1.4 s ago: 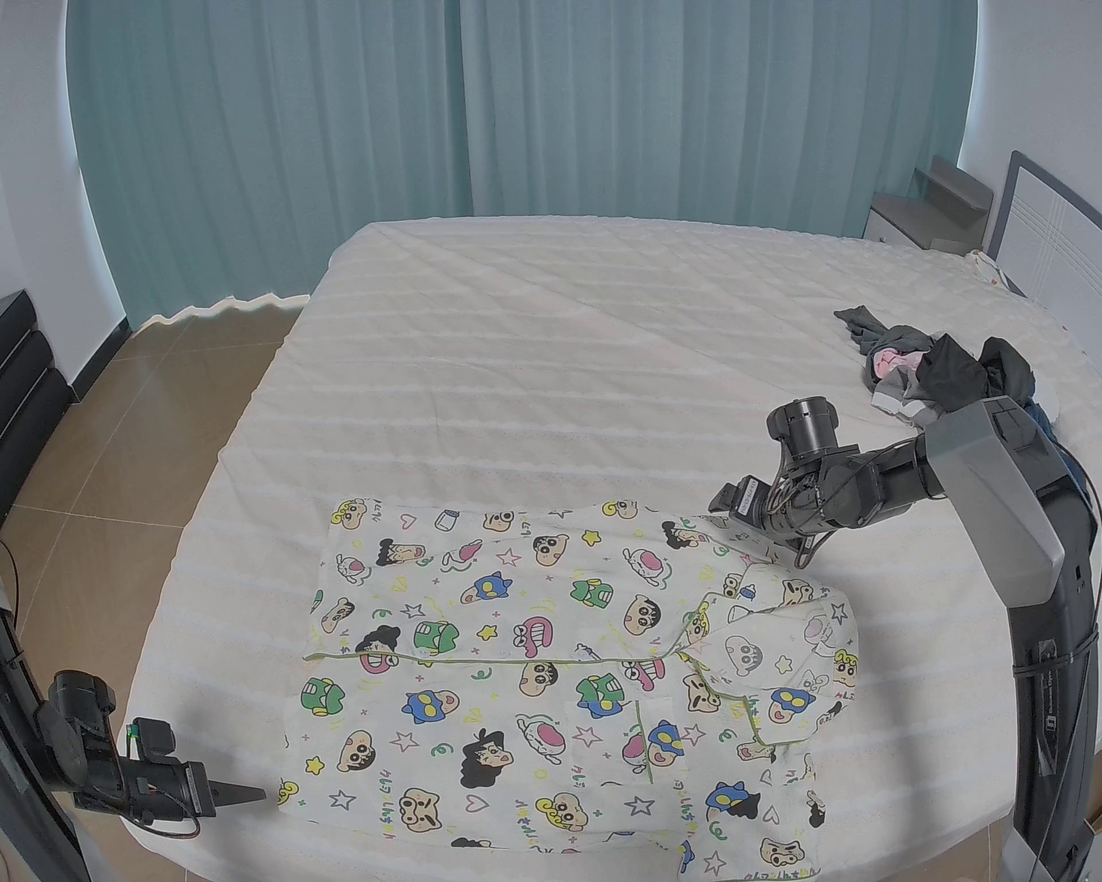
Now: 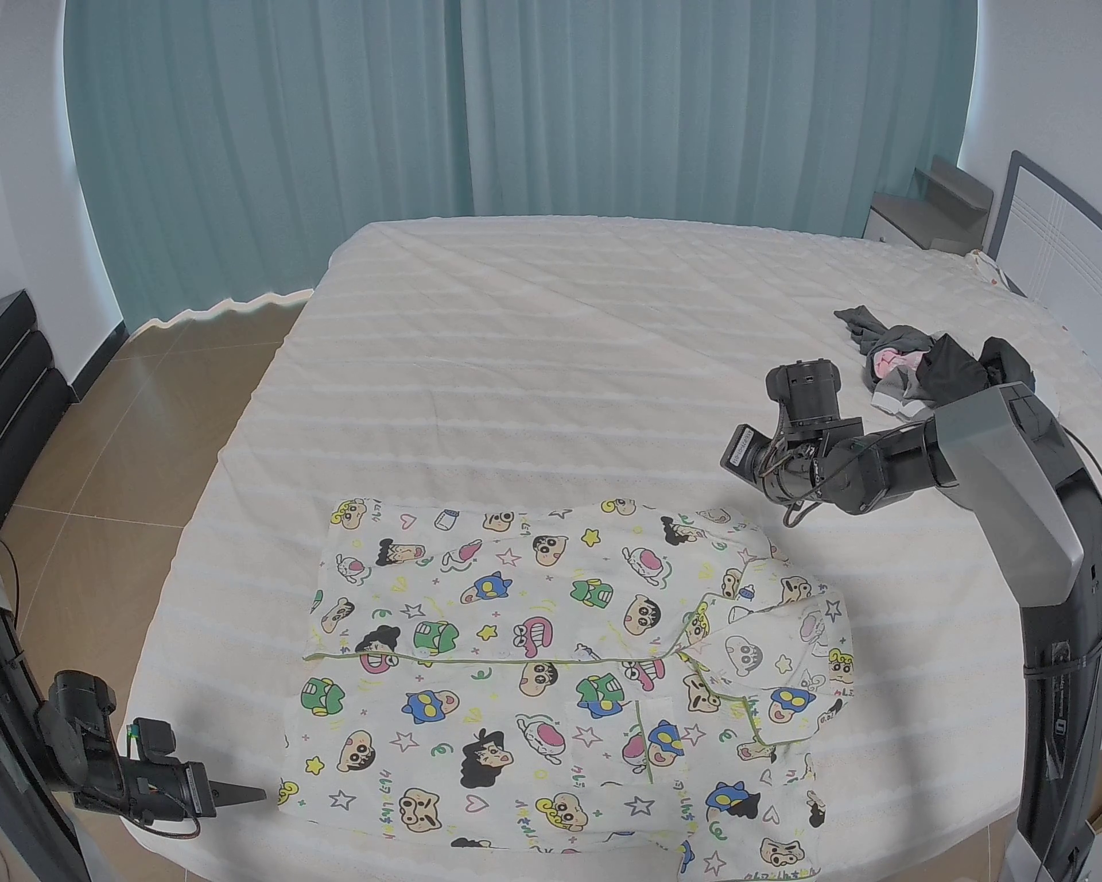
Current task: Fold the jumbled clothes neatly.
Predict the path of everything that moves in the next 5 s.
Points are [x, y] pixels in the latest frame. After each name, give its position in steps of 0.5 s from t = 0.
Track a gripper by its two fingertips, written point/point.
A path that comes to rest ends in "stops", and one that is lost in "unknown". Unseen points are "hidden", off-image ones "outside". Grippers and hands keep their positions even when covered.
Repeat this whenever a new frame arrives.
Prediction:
robot's right gripper: [734, 457]/[737, 459] [729, 487]/[743, 493] [692, 494]/[755, 520] [721, 510]/[723, 511] [737, 450]/[740, 451] [747, 425]/[750, 427] [737, 456]/[755, 459] [716, 465]/[781, 478] [703, 449]/[747, 470] [729, 410]/[731, 412] [736, 465]/[739, 466]

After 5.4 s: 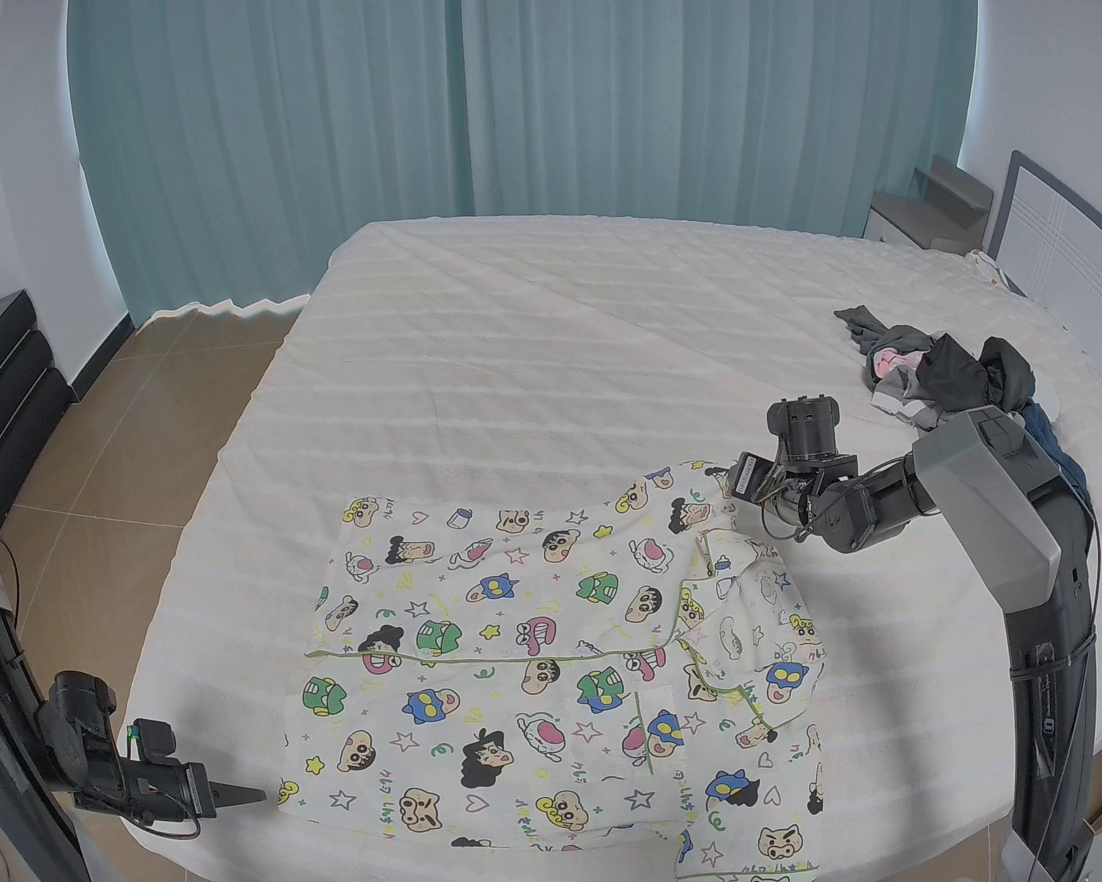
robot's left gripper: [260, 796]/[261, 796] [260, 796]/[261, 796] [260, 796]/[261, 796] [260, 796]/[261, 796] [260, 796]/[261, 796] [260, 796]/[261, 796] [259, 793]/[260, 793] [251, 677]/[252, 676] [290, 504]/[321, 480] [331, 546]/[386, 520] [333, 546]/[391, 524]
robot's right gripper: [731, 463]/[771, 478] [722, 441]/[775, 486] [712, 464]/[752, 523] [729, 473]/[731, 476] [708, 388]/[710, 392] [753, 465]/[756, 467] [736, 444]/[793, 486] [758, 451]/[819, 493] [753, 516]/[822, 546] [757, 562]/[831, 583] [757, 570]/[832, 590]

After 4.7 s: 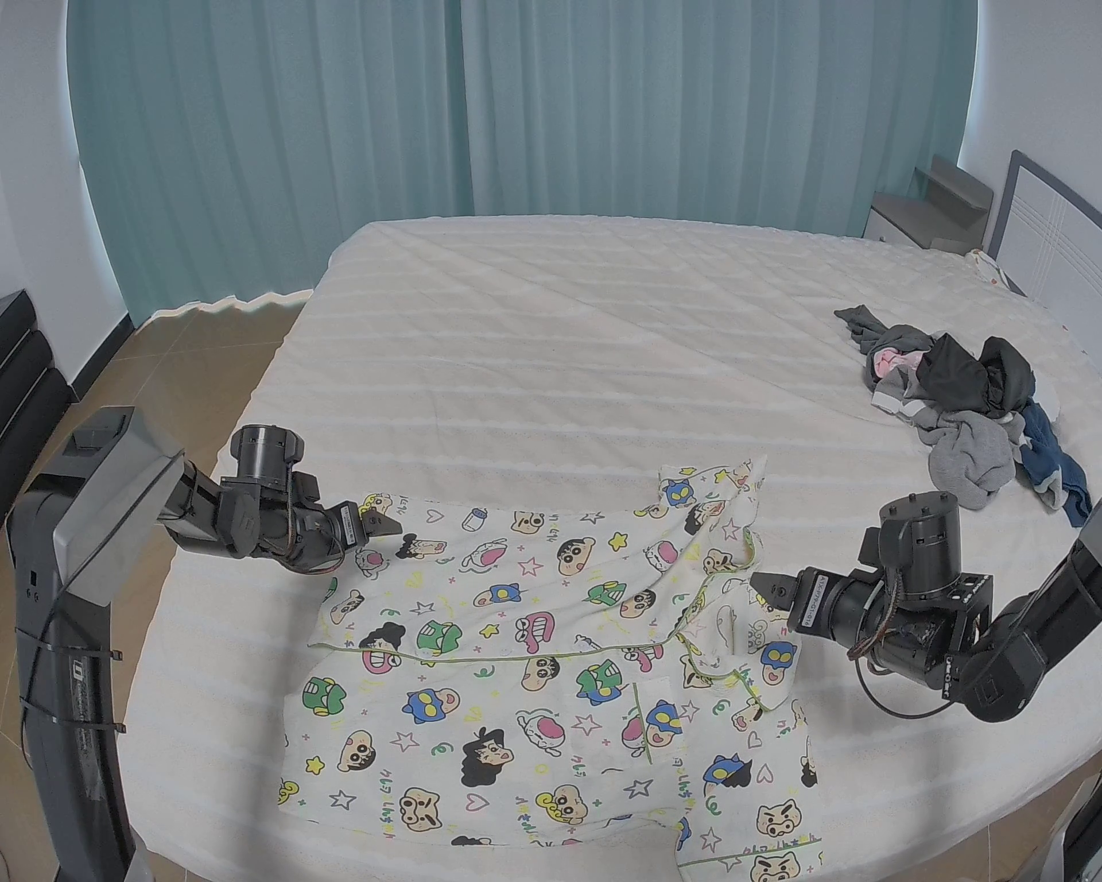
robot's left gripper: [336, 550]/[392, 526] [332, 543]/[389, 520] [357, 554]/[378, 546] [329, 526]/[332, 525] [289, 498]/[292, 496] [276, 487]/[278, 485] [294, 556]/[297, 554] [273, 590]/[318, 566] [317, 606]/[363, 589] [333, 603]/[335, 603] [309, 611]/[311, 610]
robot's right gripper: [756, 566]/[831, 586] [757, 570]/[831, 590] [762, 577]/[836, 597] [764, 587]/[838, 605] [765, 596]/[839, 613] [763, 607]/[836, 623] stops

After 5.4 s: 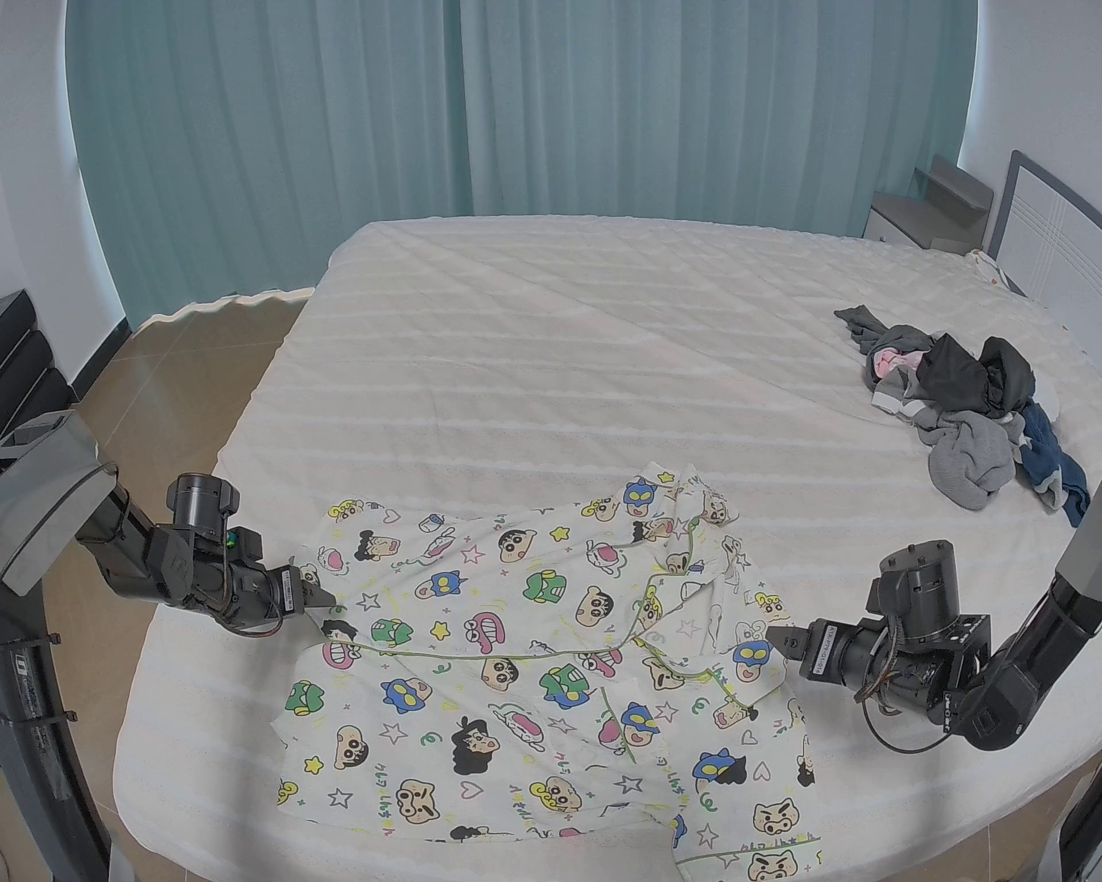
white cartoon-print pajama shirt: [539, 668] [539, 668] [541, 634] [541, 580] [542, 568] stops
robot's left gripper: [287, 610]/[327, 599] [262, 669]/[319, 650] [268, 757]/[314, 721] [271, 741]/[311, 691] [300, 722]/[346, 667] [318, 704]/[367, 651] [320, 699]/[367, 648] [339, 673]/[341, 671] [322, 679]/[324, 677] stops
robot's right gripper: [771, 620]/[844, 635] [769, 668]/[845, 676] [769, 736]/[844, 739] [765, 742]/[839, 745] [762, 743]/[837, 745] [761, 736]/[836, 739] [760, 731]/[834, 733] [766, 729]/[839, 727] [751, 724]/[821, 724] [737, 725]/[805, 724] [721, 737]/[790, 736]

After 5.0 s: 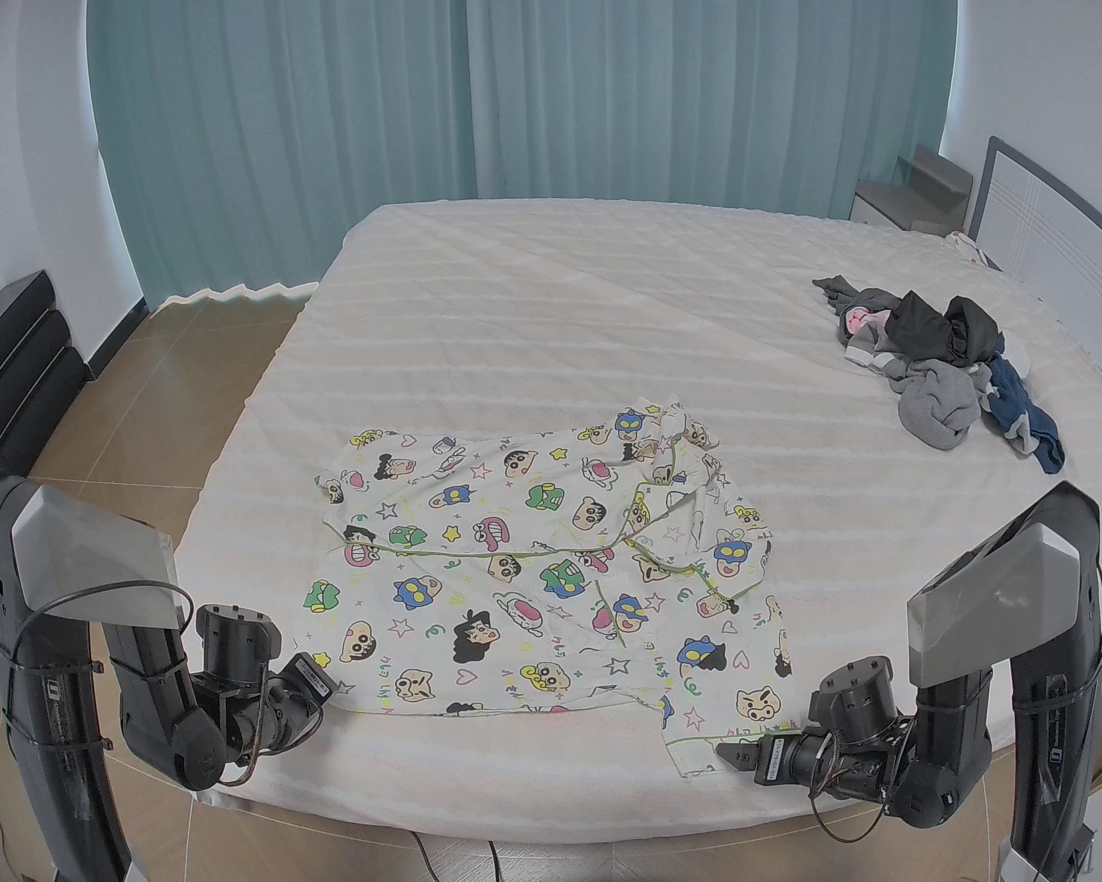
white cartoon-print pajama shirt: [539, 570] [539, 572] [541, 582] [543, 599] [545, 623] [548, 634] [547, 623] [546, 598] [547, 583] stops
robot's left gripper: [324, 687]/[326, 684] [324, 692]/[327, 690] [318, 711]/[320, 709] [315, 740]/[318, 738] [311, 758]/[313, 757] [309, 770]/[312, 769] [307, 715]/[310, 713] [308, 655]/[311, 653] [317, 602]/[319, 600] [326, 582]/[329, 580] [334, 584]/[336, 582]
robot's right gripper: [721, 737]/[790, 736] [762, 730]/[766, 730] [769, 770]/[773, 770] [765, 803]/[768, 802] [772, 838]/[776, 836] [773, 852]/[777, 850] [770, 782]/[774, 781] [771, 658]/[775, 659] [758, 594]/[761, 595] [744, 559]/[748, 560] [740, 557]/[744, 558]

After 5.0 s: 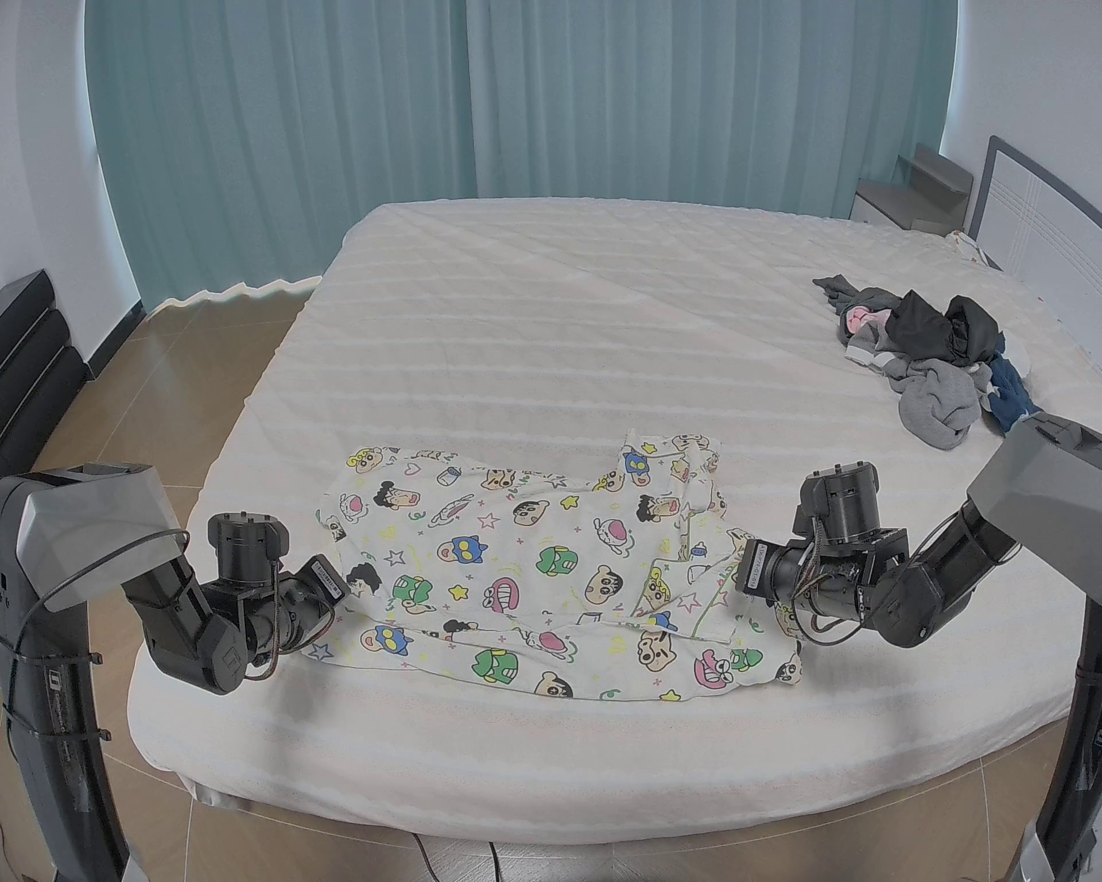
robot's left gripper: [334, 584]/[336, 582] [294, 591]/[339, 542] [273, 614]/[315, 565] [288, 674]/[318, 621] [288, 687]/[317, 636] stops
robot's right gripper: [740, 557]/[744, 558] [741, 552]/[744, 553] [726, 540]/[772, 555] [710, 545]/[770, 586] [703, 574]/[756, 635] [697, 570]/[749, 629] [693, 576]/[746, 632] [704, 589]/[727, 613] [716, 596]/[718, 598] [719, 600]/[721, 602] [719, 584]/[722, 586]

